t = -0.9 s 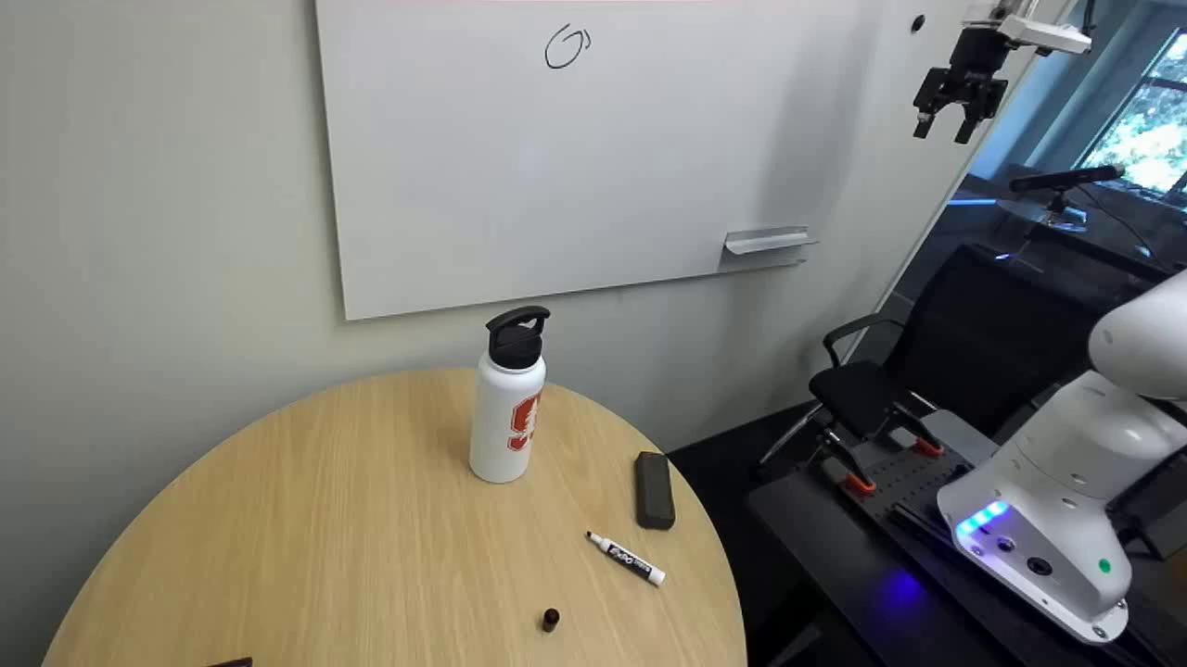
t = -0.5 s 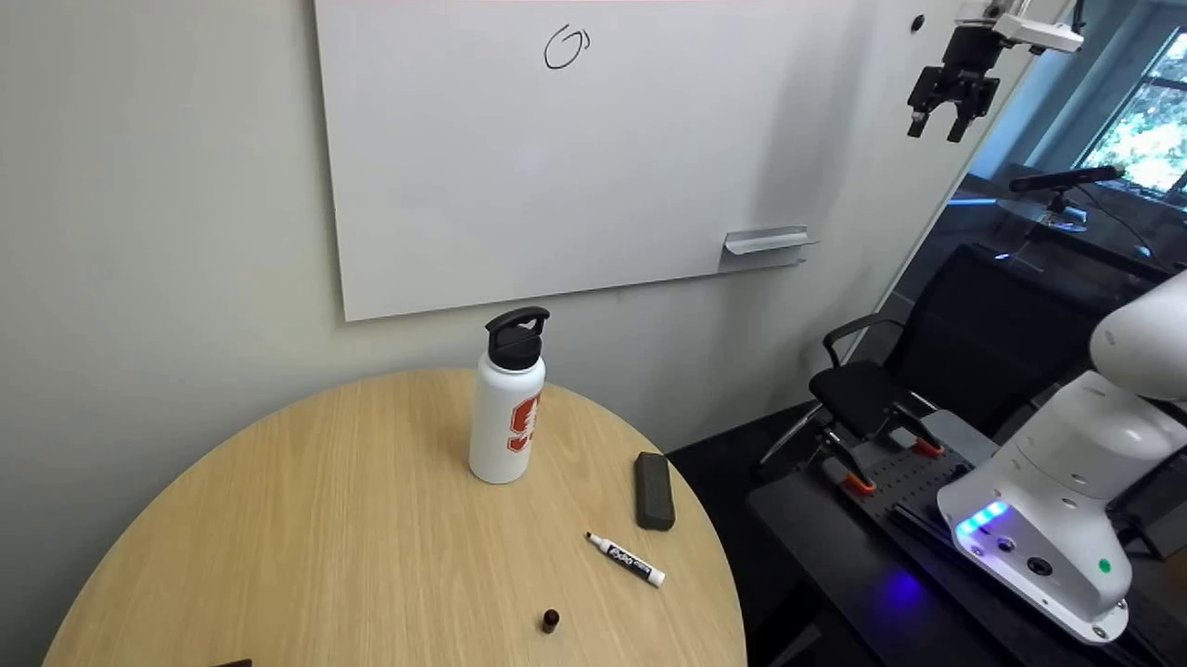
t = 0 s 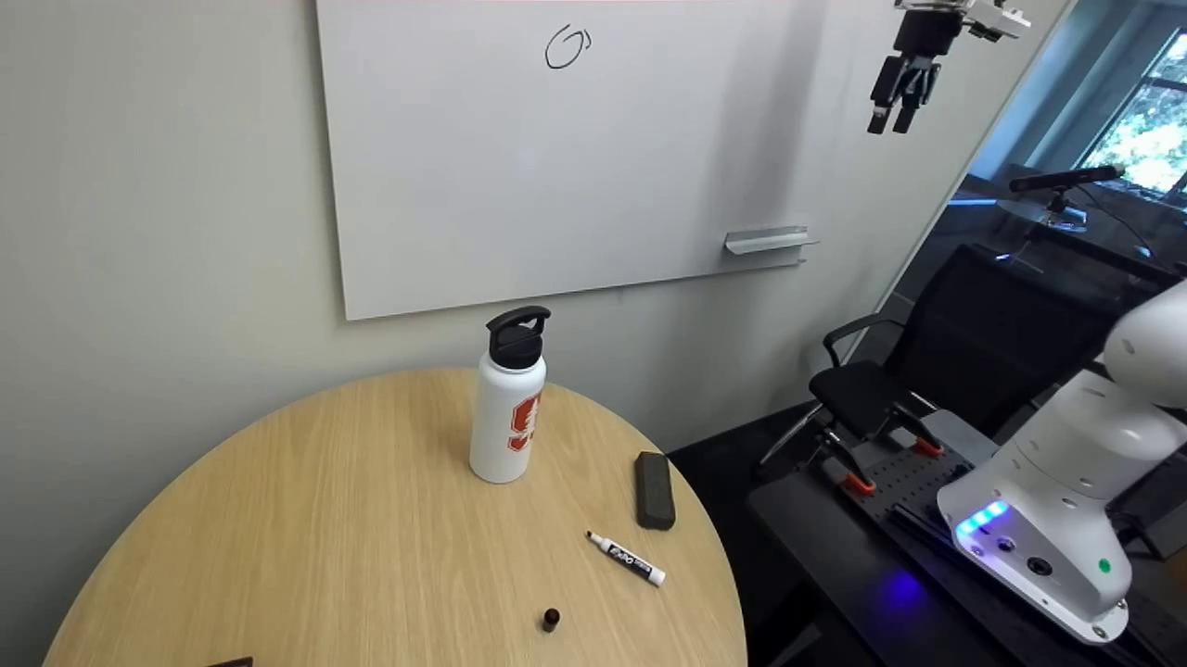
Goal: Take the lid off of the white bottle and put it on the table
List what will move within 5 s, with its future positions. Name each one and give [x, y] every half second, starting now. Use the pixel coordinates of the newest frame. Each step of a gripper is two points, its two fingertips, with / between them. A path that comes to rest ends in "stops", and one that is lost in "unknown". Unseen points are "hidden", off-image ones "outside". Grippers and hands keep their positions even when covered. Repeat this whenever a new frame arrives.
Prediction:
gripper: [895, 132]/[874, 133] [878, 118]/[873, 126] [864, 125]/[864, 135] [735, 180]/[747, 200] [687, 215]/[718, 238] [658, 212]/[689, 240] [593, 238]/[630, 275] [539, 252]/[574, 289] [516, 273]/[554, 308] [505, 281]/[543, 316] [499, 290]/[538, 324]

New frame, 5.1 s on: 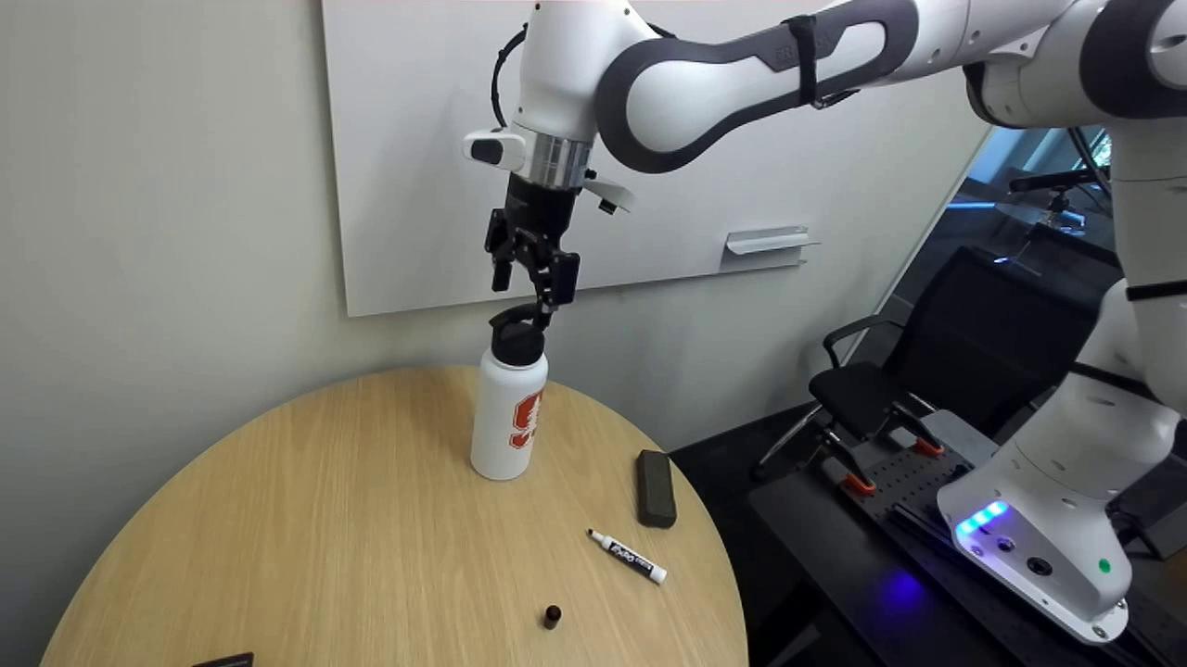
black bottle lid: [517, 337] [517, 337] [517, 336] [517, 334] [514, 305] [541, 266] [598, 299] [618, 347] [617, 380] [609, 401] [601, 407]
gripper: [499, 291]/[538, 325] [506, 306]/[528, 326] [512, 314]/[520, 321] [510, 311]/[519, 318] [506, 283]/[515, 292] [536, 232]/[542, 241] [599, 281]/[602, 290] [620, 330]/[619, 337] [620, 365]/[618, 372] [609, 387]/[608, 394] [603, 393]/[601, 400]

